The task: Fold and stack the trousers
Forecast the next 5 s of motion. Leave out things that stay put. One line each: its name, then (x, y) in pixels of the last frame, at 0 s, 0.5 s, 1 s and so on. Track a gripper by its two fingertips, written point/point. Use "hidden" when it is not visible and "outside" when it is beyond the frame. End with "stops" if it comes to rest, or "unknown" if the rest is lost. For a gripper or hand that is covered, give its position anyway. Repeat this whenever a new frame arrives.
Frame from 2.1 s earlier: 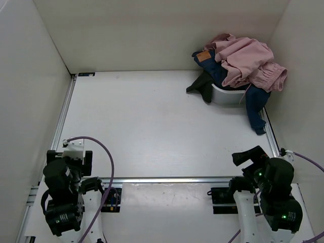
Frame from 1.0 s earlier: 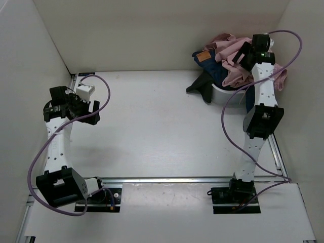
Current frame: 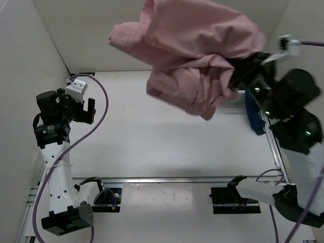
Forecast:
pink trousers: (190, 53) (155, 95) (142, 120) (141, 121) (138, 123) (134, 135) (137, 140) (139, 141) (139, 141) (146, 137) (154, 133)
robot's left gripper: (77, 103)/(95, 110) (75, 102)/(94, 109) (107, 127)/(118, 136) (104, 137)/(114, 144) (95, 136)/(95, 136) (50, 107)/(50, 107) (51, 115)/(51, 115) (56, 128)/(56, 128) (49, 131)/(49, 131) (49, 131)/(49, 131) (67, 153)/(67, 153)
robot's right gripper: (220, 59)/(221, 59) (147, 115)/(163, 115) (188, 123)/(197, 126) (174, 122)/(182, 127) (180, 129)/(180, 129) (211, 118)/(211, 118) (225, 135)/(228, 137) (203, 131)/(212, 138) (202, 135)/(213, 143) (223, 122)/(223, 122) (222, 145)/(229, 152)

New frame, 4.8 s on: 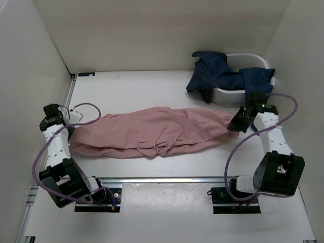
pink trousers: (154, 133) (154, 133) (154, 132) (160, 131) (167, 137) (166, 143) (166, 145) (166, 145) (164, 144) (155, 137) (154, 136)
robot's left gripper: (61, 143)/(61, 143) (67, 153)/(67, 153) (64, 149)/(64, 149) (49, 112)/(49, 112) (60, 133)/(60, 133) (61, 133)/(61, 133) (67, 159)/(67, 159) (64, 164)/(74, 170) (63, 148)/(63, 148) (69, 111)/(69, 111) (61, 121)/(68, 122)
robot's right gripper: (229, 129)/(229, 129) (221, 140)/(232, 151) (227, 137)/(229, 141) (249, 122)/(249, 122) (255, 132)/(255, 132) (254, 136)/(254, 136) (252, 143)/(252, 143) (250, 141)/(252, 144) (250, 141)/(250, 141) (243, 123)/(243, 123) (248, 111)/(257, 121)

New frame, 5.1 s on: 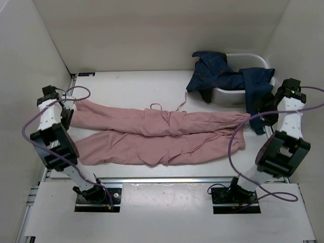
pink trousers: (154, 136) (154, 136) (154, 136) (153, 137) (152, 138) (152, 140) (152, 141) (152, 142) (152, 142) (152, 142) (153, 145)
robot's left gripper: (60, 129)/(67, 130) (64, 145)/(72, 147) (59, 136)/(68, 138) (67, 146)/(69, 147) (64, 135)/(64, 135) (61, 134)/(68, 135) (54, 98)/(68, 100) (74, 101)/(86, 100) (85, 105)/(85, 105) (75, 104)/(75, 104) (49, 126)/(49, 126)
robot's right gripper: (250, 112)/(260, 123) (234, 141)/(243, 152) (231, 146)/(239, 157) (231, 147)/(239, 157) (236, 153)/(236, 153) (240, 154)/(246, 163) (251, 111)/(259, 122) (236, 115)/(246, 126) (236, 125)/(241, 129) (242, 124)/(242, 124) (248, 137)/(248, 137)

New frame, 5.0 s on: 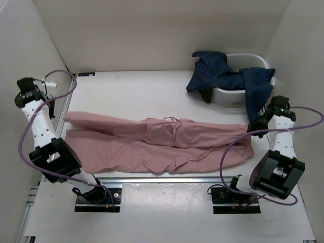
pink trousers: (153, 145) (151, 146) (151, 146) (151, 146) (151, 146) (152, 147) (155, 150) (155, 153) (156, 152) (156, 150) (162, 144)
robot's left gripper: (50, 118)/(50, 118) (52, 144)/(57, 144) (77, 119)/(87, 118) (75, 120)/(86, 119) (84, 121)/(84, 121) (67, 111)/(67, 111) (56, 162)/(56, 162) (56, 175)/(56, 175) (49, 173)/(58, 173) (62, 161)/(70, 160) (83, 145)/(91, 145)
robot's right gripper: (248, 133)/(248, 133) (243, 150)/(243, 150) (245, 147)/(245, 147) (248, 146)/(248, 146) (248, 146)/(248, 146) (248, 143)/(248, 143) (248, 152)/(248, 152) (246, 161)/(247, 164) (233, 153)/(240, 169) (234, 150)/(234, 150) (240, 107)/(240, 107)

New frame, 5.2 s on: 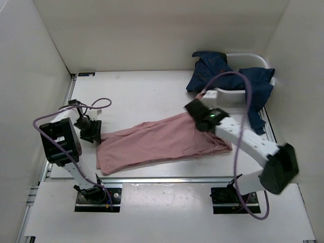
pink trousers: (165, 142) (155, 143) (153, 142) (154, 143) (154, 143) (176, 138) (197, 128) (193, 131) (192, 133) (190, 133) (177, 133)
robot's left gripper: (94, 142)/(101, 142) (103, 140)/(103, 140) (99, 133)/(100, 133) (93, 125)/(99, 126) (94, 138)/(101, 139) (95, 131)/(104, 132) (117, 134)/(125, 137) (117, 132)/(125, 135) (125, 115)/(133, 120) (164, 136)/(169, 146) (139, 139)/(145, 148)
robot's right gripper: (209, 121)/(209, 121) (171, 140)/(171, 140) (148, 148)/(165, 140) (204, 136)/(220, 142) (198, 141)/(209, 147) (223, 133)/(223, 133) (198, 119)/(198, 119) (171, 131)/(181, 129) (203, 117)/(215, 121) (211, 136)/(222, 144) (196, 138)/(206, 143)

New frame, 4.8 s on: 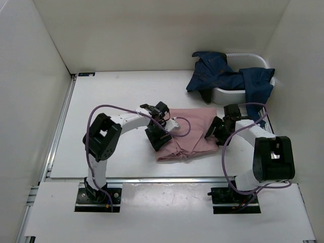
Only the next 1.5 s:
pink trousers: (187, 133) (162, 133) (159, 132) (158, 132)
robot's left gripper: (153, 141)/(157, 150) (128, 131)/(136, 139) (102, 118)/(113, 124) (68, 109)/(86, 111)
robot's right gripper: (205, 137)/(216, 143) (181, 137)/(192, 142) (179, 139)/(193, 147) (233, 98)/(251, 109)

